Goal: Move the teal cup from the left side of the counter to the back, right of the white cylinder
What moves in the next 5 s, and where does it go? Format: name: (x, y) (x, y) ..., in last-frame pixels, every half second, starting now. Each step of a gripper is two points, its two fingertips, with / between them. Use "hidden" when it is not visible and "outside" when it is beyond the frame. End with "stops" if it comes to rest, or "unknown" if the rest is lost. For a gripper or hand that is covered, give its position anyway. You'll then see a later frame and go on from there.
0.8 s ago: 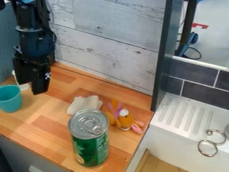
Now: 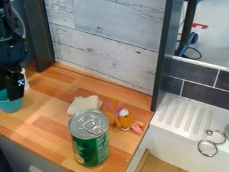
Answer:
teal cup: (9, 98) (9, 98) (9, 98) (9, 98) (10, 95) (15, 88) (19, 80) (41, 69) (55, 64) (57, 70) (55, 75)
black robot gripper: (15, 99)/(0, 89) (14, 99)/(0, 88) (19, 103)/(3, 93) (21, 106)/(6, 97) (22, 104)/(11, 96) (25, 94)/(17, 89) (27, 84)/(24, 81) (48, 75)/(46, 72) (60, 71)/(58, 68) (62, 76)/(60, 73) (60, 81)/(58, 77)

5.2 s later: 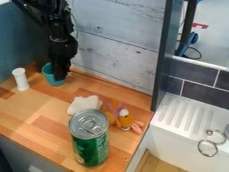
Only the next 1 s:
black robot gripper: (59, 80)/(57, 76) (49, 77)/(40, 70) (33, 81)/(18, 72)

